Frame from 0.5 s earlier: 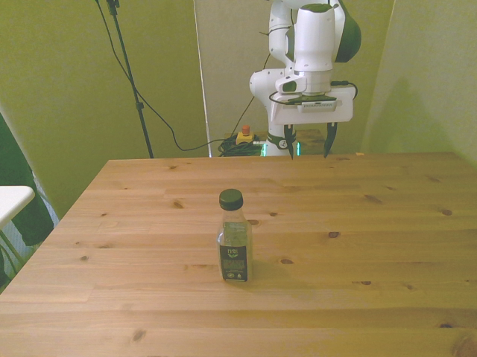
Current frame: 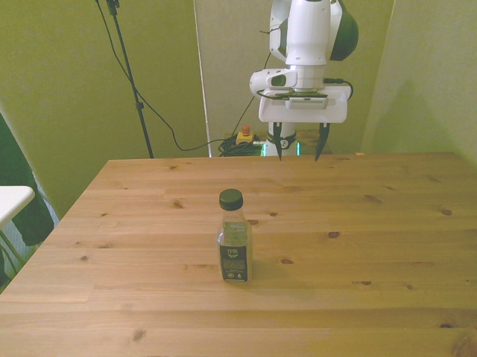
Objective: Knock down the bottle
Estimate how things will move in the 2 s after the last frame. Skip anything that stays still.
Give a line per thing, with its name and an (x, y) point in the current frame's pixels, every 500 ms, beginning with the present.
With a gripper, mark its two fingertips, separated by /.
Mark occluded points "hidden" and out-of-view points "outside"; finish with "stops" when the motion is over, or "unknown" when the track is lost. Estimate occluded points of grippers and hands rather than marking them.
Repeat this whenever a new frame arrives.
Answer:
robot gripper: (280, 161)/(315, 161) (242, 158)/(277, 162) (223, 175)/(246, 178) (221, 193)/(230, 194) (226, 208)/(229, 208)

